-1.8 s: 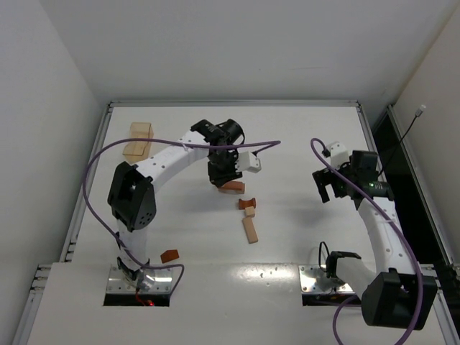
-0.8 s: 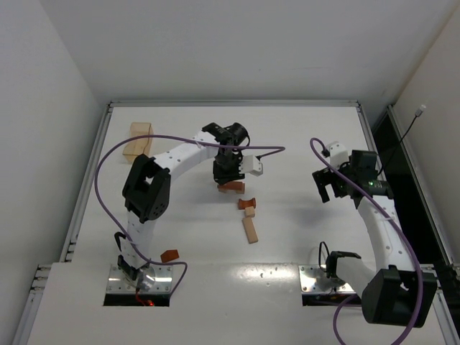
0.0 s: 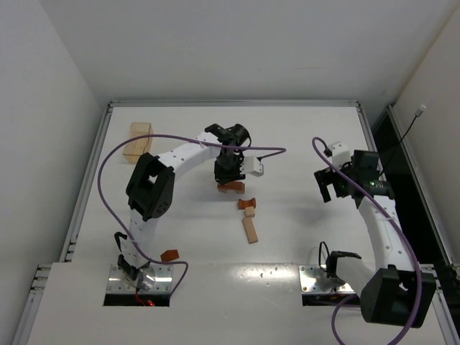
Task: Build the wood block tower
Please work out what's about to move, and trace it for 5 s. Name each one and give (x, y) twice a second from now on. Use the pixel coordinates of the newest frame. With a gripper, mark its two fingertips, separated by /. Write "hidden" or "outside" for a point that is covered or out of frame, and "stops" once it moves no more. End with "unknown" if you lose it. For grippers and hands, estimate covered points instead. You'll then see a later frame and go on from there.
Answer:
robot's left gripper: (224, 179)/(224, 184) (224, 179)/(224, 184) (224, 179)/(224, 184) (224, 180)/(223, 185) (222, 182)/(222, 189) (225, 175)/(225, 188) (214, 157)/(218, 167) (212, 199)/(212, 202) (216, 194)/(215, 202) stops
robot's right gripper: (321, 191)/(345, 181) (321, 191)/(344, 181) (321, 191)/(344, 181) (321, 191)/(344, 181) (321, 191)/(344, 181) (321, 191)/(344, 181) (319, 187)/(341, 175) stops

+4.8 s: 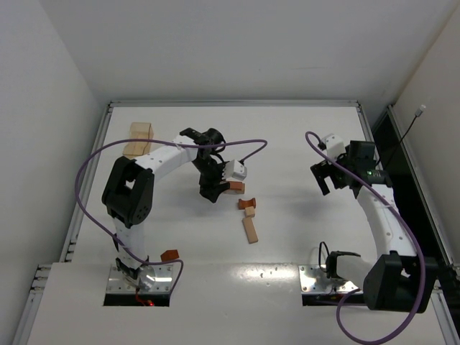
robot's left gripper: (218, 192)/(216, 202) (219, 190)/(217, 201) (218, 193)/(217, 200) (203, 198)/(204, 199) (183, 175)/(192, 179) (181, 171)/(190, 174) stops
robot's right gripper: (319, 184)/(341, 171) (319, 184)/(341, 171) (319, 184)/(341, 171) (314, 184)/(332, 171) (277, 201)/(283, 181) (260, 211)/(257, 193) (253, 214)/(249, 201) (252, 214)/(248, 203) (250, 214)/(247, 204) (250, 215)/(247, 206) (250, 217)/(247, 208)

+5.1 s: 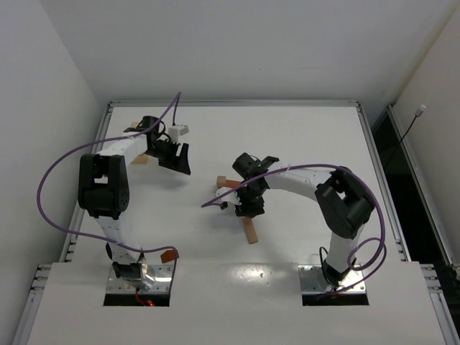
robot's left gripper: (181, 171)/(190, 173) (181, 171)/(190, 173) (181, 171)/(190, 174) (181, 172)/(192, 175) (176, 162)/(192, 166) (174, 156)/(191, 160) stops
robot's right gripper: (250, 217)/(247, 208) (250, 217)/(248, 213) (250, 212)/(248, 207) (247, 185)/(246, 180) (239, 181)/(239, 177) (237, 185)/(236, 180) (237, 187)/(237, 182) (237, 185)/(236, 181) (236, 180)/(236, 176) stops

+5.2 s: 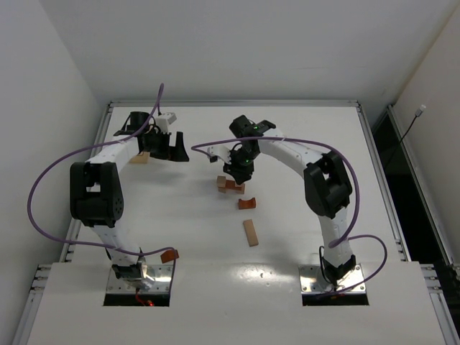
robot's left gripper: (172, 157)/(189, 159) (172, 158)/(189, 160) (172, 157)/(189, 160) (172, 157)/(189, 160) (164, 155)/(184, 160) (191, 178)/(199, 199) (222, 205)/(207, 225) (246, 225)/(233, 234) (262, 231)/(248, 237) (259, 236)/(245, 240) (256, 238)/(244, 241)
robot's right gripper: (238, 182)/(238, 178) (236, 184)/(236, 180) (237, 184)/(236, 180) (236, 187)/(236, 176) (251, 197)/(251, 181) (291, 201)/(299, 183) (338, 179)/(363, 171) (360, 175)/(389, 179) (364, 175)/(392, 181) (368, 174)/(397, 181) (368, 175)/(397, 184)

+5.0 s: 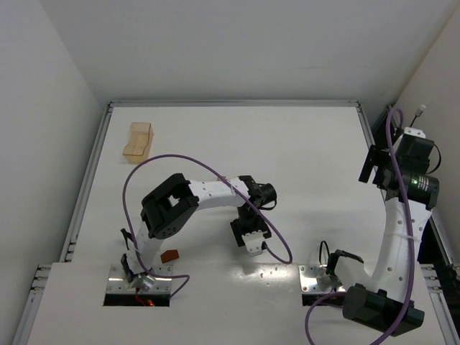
long light wood plank: hidden hidden (244, 226) (256, 176) (241, 171) (229, 172) (229, 173) (229, 177) stops
robot's left gripper: (256, 238)/(244, 241) (255, 236)/(250, 238) (250, 229)/(248, 234) (260, 175)/(261, 181) (245, 172)/(245, 176) (232, 173)/(232, 177) (234, 170)/(234, 175) (233, 174)/(233, 179) (234, 177)/(233, 182) stops
robot's right gripper: (368, 175)/(397, 184) (367, 176)/(395, 184) (350, 170)/(373, 176) (341, 161)/(362, 166) (340, 154)/(361, 158) (341, 153)/(361, 156) stops

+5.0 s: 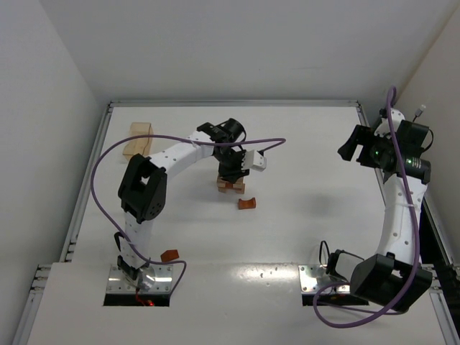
robot's left gripper: (236, 178)/(235, 183) (235, 179)/(234, 187) (235, 166)/(234, 184) (203, 132)/(214, 150) (183, 144)/(200, 157) (180, 144)/(197, 156) stops
robot's right gripper: (340, 150)/(360, 155) (340, 150)/(360, 155) (336, 153)/(356, 154) (304, 181)/(315, 170) (279, 206)/(279, 187) (260, 209)/(255, 192) (254, 208)/(252, 193) (255, 211)/(253, 197) (254, 211)/(252, 197) (253, 209)/(252, 197) (252, 208)/(251, 200)

